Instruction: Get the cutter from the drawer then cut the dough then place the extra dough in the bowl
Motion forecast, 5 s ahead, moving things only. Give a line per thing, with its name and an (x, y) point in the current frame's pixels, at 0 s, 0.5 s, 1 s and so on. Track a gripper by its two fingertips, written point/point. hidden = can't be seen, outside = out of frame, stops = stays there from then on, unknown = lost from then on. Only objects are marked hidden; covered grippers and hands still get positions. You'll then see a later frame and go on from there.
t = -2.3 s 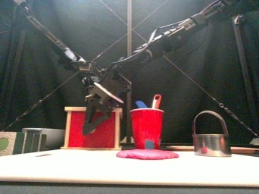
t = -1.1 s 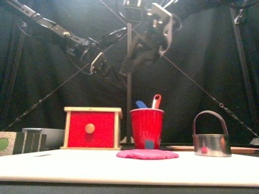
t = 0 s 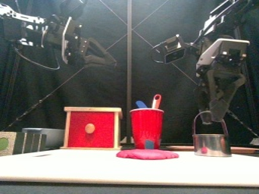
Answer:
round metal cutter with handle: (212, 137) (212, 137) (192, 122) (162, 119) (150, 124) (146, 126) (148, 129) stops
left gripper: (117, 64)/(115, 66) (110, 73)/(108, 75) (108, 77)/(106, 78) (101, 90)/(99, 91) (98, 95)/(96, 97) (97, 96)/(95, 98) (97, 96)/(95, 98) (97, 96)/(95, 98) (99, 94)/(97, 95) (114, 74)/(111, 77) (124, 59)/(121, 63)
right gripper: (217, 122)/(206, 124) (212, 123)/(206, 124) (191, 110)/(189, 110) (161, 106)/(160, 106) (149, 109)/(148, 109) (145, 111)/(145, 110) (147, 114)/(147, 114) (146, 108)/(145, 109) (147, 97)/(145, 100) (159, 74)/(156, 77) (165, 55)/(163, 57)

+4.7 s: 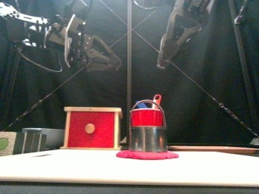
left gripper: (121, 64)/(118, 68) (126, 55)/(123, 60) (135, 53)/(133, 59) (137, 81)/(134, 90) (125, 95)/(123, 102) (132, 105)/(129, 112) (135, 112)/(132, 118) (135, 117)/(132, 121) (136, 121)/(133, 123) (135, 122)/(133, 124) (135, 124)/(133, 125)
right gripper: (163, 66)/(159, 67) (166, 47)/(166, 49) (164, 66)/(165, 69) (163, 105)/(166, 109) (165, 112)/(167, 117) (164, 112)/(165, 118) (161, 115)/(161, 120) (158, 120)/(157, 122) (155, 124)/(153, 124) stops

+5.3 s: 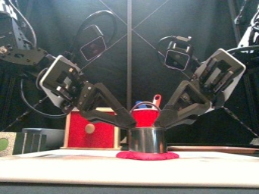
left gripper: (135, 125)/(134, 126) (134, 127)/(133, 128) (134, 128)/(133, 129) (136, 129)/(134, 130) (137, 130)/(135, 131) (136, 131)/(135, 132) (136, 131)/(135, 132) (136, 131)/(135, 132) (136, 131)/(135, 132) (135, 131)/(134, 132) (133, 130)/(133, 131)
right gripper: (155, 126)/(154, 126) (155, 127)/(153, 127) (155, 129)/(153, 129) (156, 130)/(155, 130) (156, 131)/(155, 131) (156, 132)/(155, 132) (156, 132)/(155, 132) (156, 132)/(155, 132) (156, 132)/(155, 132) (154, 131)/(152, 132) (151, 129)/(147, 131)

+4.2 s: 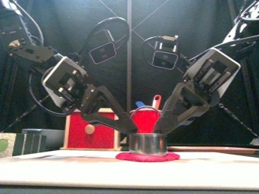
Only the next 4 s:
round metal cutter with handle: (148, 135) (146, 134) (144, 133) (143, 133) stops
flat pink dough: (148, 156) (145, 155) (143, 154) stops
left gripper: (136, 131)/(135, 132) (134, 131)/(133, 131) (132, 130)/(132, 131) (130, 129)/(132, 129) (136, 122)/(135, 124) (126, 125)/(128, 124) (118, 130)/(120, 129) (123, 143)/(123, 143) (123, 147)/(123, 147)
right gripper: (157, 132)/(155, 132) (153, 130)/(150, 131) (150, 128)/(145, 131) (148, 128)/(144, 131) (153, 125)/(147, 131) (147, 123)/(145, 125) (144, 117)/(143, 119) (143, 117)/(141, 119) (142, 119)/(141, 123)

